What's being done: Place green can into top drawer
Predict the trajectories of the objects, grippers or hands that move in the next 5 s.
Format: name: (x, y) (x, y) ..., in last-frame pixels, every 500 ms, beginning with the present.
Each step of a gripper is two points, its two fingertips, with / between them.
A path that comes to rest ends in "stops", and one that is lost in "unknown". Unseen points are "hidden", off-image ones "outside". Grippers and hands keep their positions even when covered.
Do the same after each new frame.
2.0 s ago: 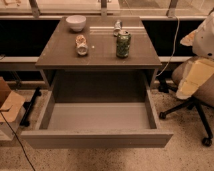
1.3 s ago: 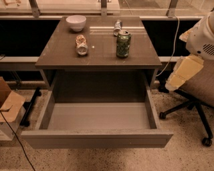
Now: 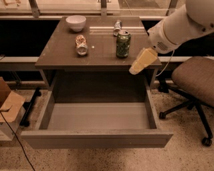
robot gripper with yellow fingers: (133, 72)/(148, 32) (128, 68)/(142, 32) (123, 64)/(137, 31) (119, 60)/(132, 30) (115, 57)/(127, 30) (115, 55)/(127, 30) (112, 53)/(124, 29) (109, 50)/(121, 28) (114, 46)/(120, 35) (115, 46)/(122, 36) (116, 44)/(123, 34)

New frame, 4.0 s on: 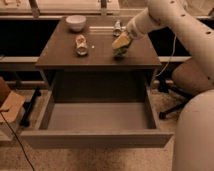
green can: (124, 44) (124, 45) (125, 43) (129, 46) (133, 57) (136, 71) (140, 85) (137, 89) (132, 97) (127, 105) (124, 107)
robot gripper with yellow fingers: (114, 46)/(120, 35) (115, 46)/(122, 36) (116, 44)/(123, 34) (119, 46)/(126, 34) (123, 56)/(130, 44) (126, 69)/(133, 57) (129, 83)/(136, 71) (126, 87)/(132, 75) (121, 95)/(127, 83) (117, 103)/(122, 91) (115, 105)/(120, 93)

